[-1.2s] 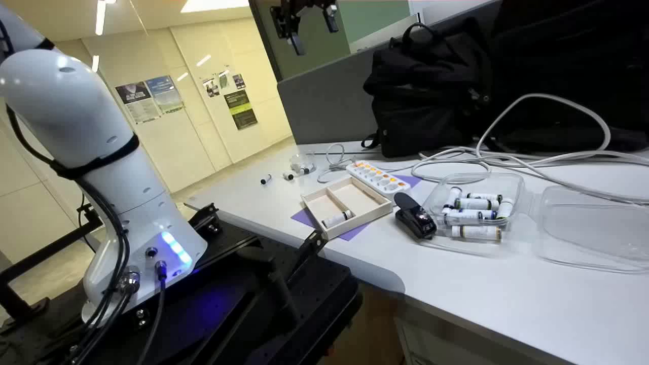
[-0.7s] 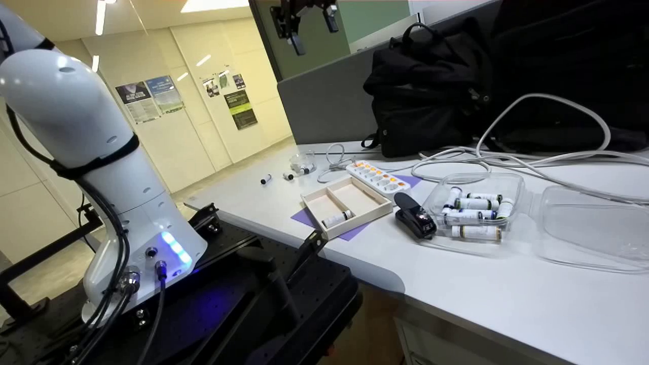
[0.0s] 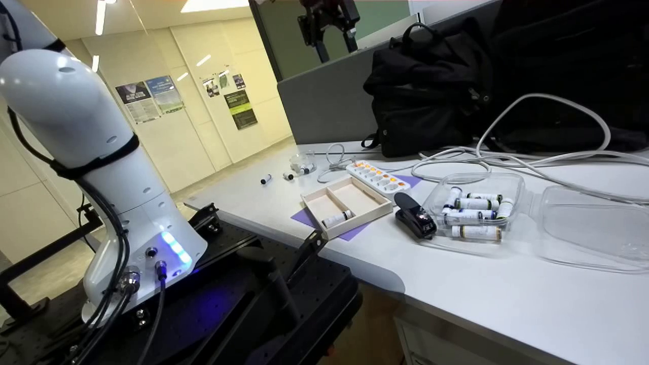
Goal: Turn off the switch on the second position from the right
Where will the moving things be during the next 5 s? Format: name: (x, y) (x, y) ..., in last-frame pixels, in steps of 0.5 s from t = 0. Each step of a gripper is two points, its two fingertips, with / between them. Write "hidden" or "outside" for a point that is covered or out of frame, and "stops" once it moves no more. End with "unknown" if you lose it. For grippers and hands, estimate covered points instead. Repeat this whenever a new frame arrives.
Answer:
gripper: (355, 51)/(329, 61) (387, 93)/(366, 91) (391, 91)/(369, 90) (388, 114)/(372, 110) (395, 141)/(390, 139) (401, 159)/(401, 159) (400, 174)/(400, 174) (396, 175)/(396, 175) stops

